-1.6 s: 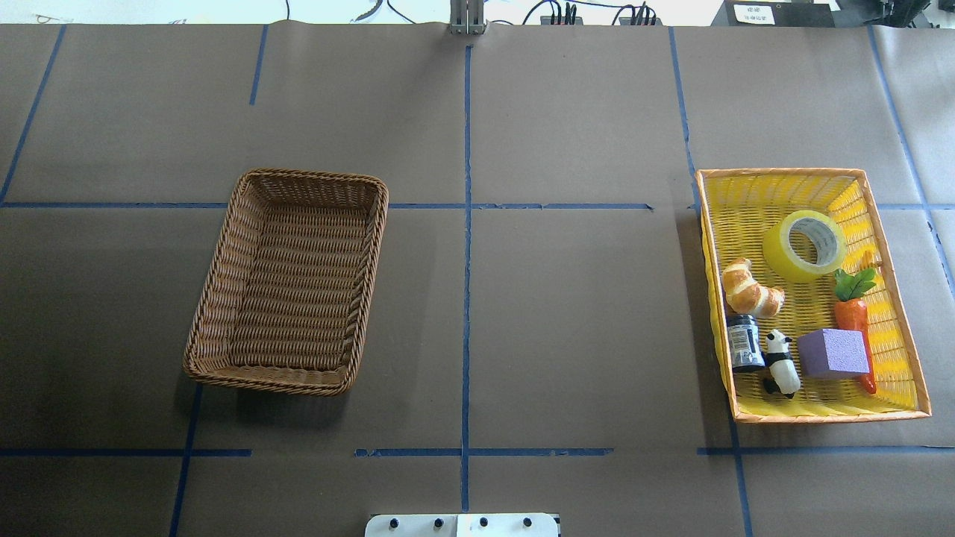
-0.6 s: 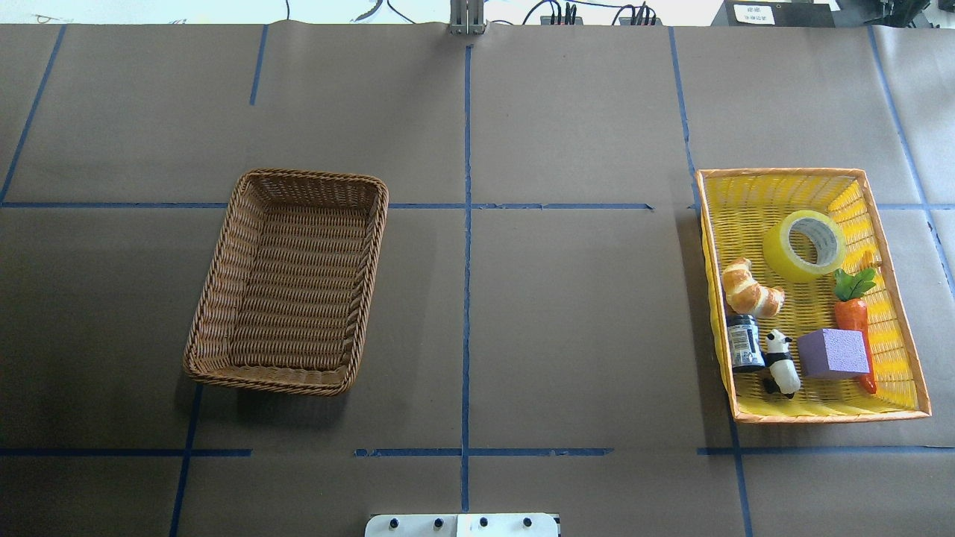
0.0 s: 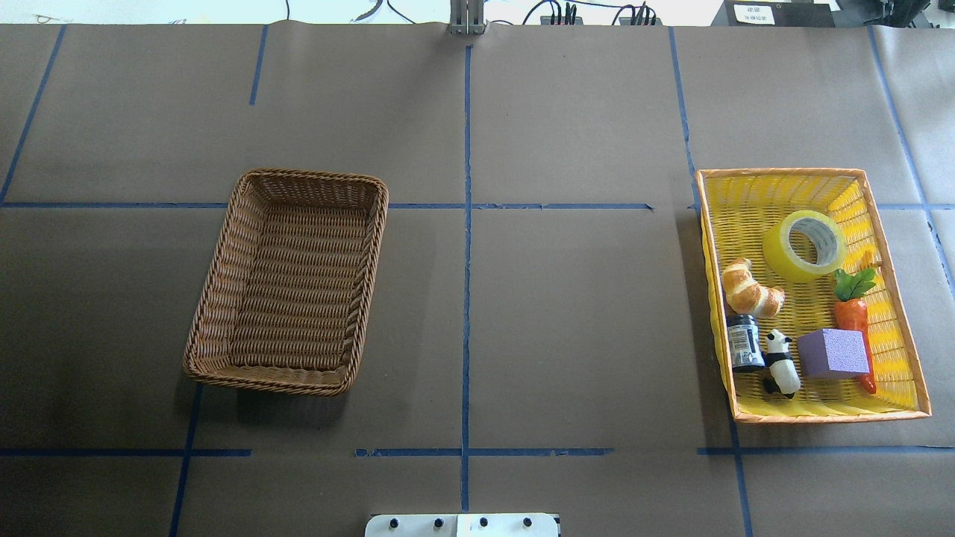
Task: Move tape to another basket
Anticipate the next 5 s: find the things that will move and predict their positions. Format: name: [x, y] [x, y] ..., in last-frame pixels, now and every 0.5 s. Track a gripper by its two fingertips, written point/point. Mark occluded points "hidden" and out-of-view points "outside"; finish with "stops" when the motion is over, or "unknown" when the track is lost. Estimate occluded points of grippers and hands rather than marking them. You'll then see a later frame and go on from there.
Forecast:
yellow tape roll: [804, 245] [804, 245] [804, 245] [804, 245] [804, 245] [804, 245] [804, 245] [799, 242] [777, 221] [701, 207] [621, 235]
robot's left gripper: outside outside outside outside outside outside outside outside outside outside/[45, 116] [190, 184]/[241, 158]
robot's right gripper: outside outside [917, 204]/outside [820, 205]/[867, 193] [800, 224]/[844, 212] [808, 237]/[851, 226] [816, 243]/[848, 234] [820, 240]/[830, 237] [791, 216]/[801, 215] [723, 213]/[733, 216] [632, 248]/[641, 253]

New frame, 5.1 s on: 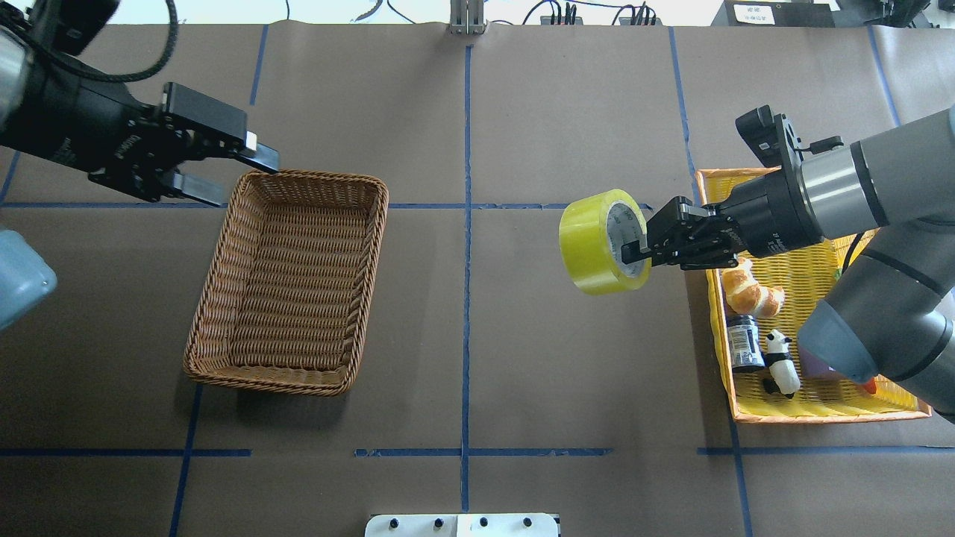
yellow tape roll: [604, 242] [580, 285] [556, 329] [502, 356] [474, 359] [466, 358] [453, 354] [442, 351] [436, 345] [417, 318] [374, 287]
robot's left gripper: [226, 197]/[276, 167] [334, 226]/[367, 170] [402, 282]/[410, 214] [428, 312]/[426, 243] [431, 326]/[427, 257] [436, 340]/[434, 273] [441, 346]/[439, 283] [458, 323]/[459, 315] [454, 319]/[454, 318] [427, 277]/[427, 277] [405, 271]/[405, 270]
robot's right gripper: [621, 257]/[629, 262] [569, 314]/[573, 321] [544, 353]/[545, 362] [496, 380]/[497, 389] [473, 381]/[475, 390] [469, 381]/[471, 391] [449, 375]/[452, 385] [447, 373]/[451, 384] [477, 357]/[488, 394] [592, 314]/[596, 350] [700, 254]/[720, 288]

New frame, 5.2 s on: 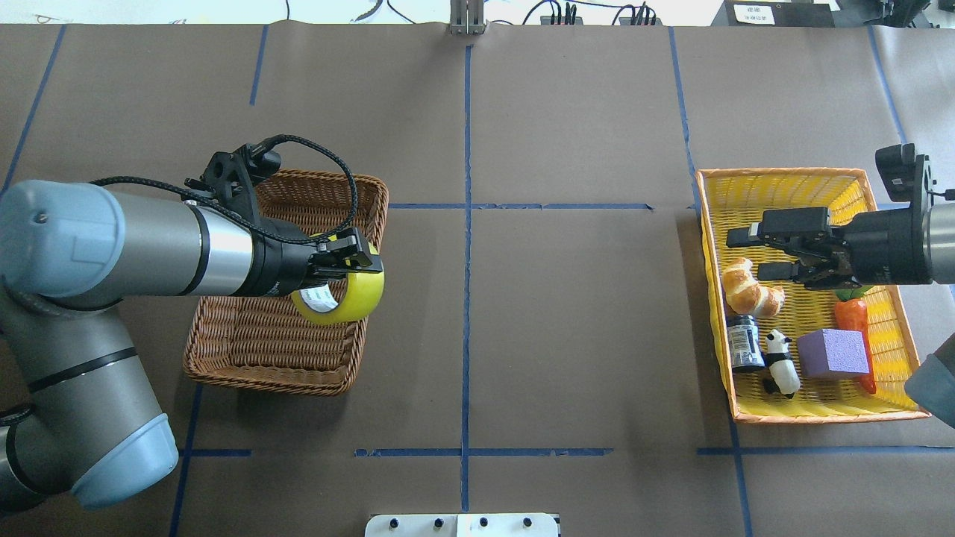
yellow tape roll: [337, 277] [297, 262] [286, 262] [280, 264] [280, 272] [285, 282] [288, 289] stops
robot's left gripper: [371, 267]/[372, 266] [321, 252]/[322, 252] [313, 253]/[314, 252] [311, 257]/[312, 257] [317, 276]/[318, 276] [317, 286]/[319, 285] [300, 281]/[335, 276] [224, 220]/[285, 212] [6, 161]/[72, 170] outside outside
robot's right gripper: [724, 241]/[752, 272] [736, 242]/[771, 266] [735, 242]/[770, 265] [734, 241]/[768, 265] [731, 241]/[766, 265] [726, 243]/[761, 266] [726, 243]/[761, 266] [763, 221]/[801, 247] [896, 179]/[945, 195] outside outside

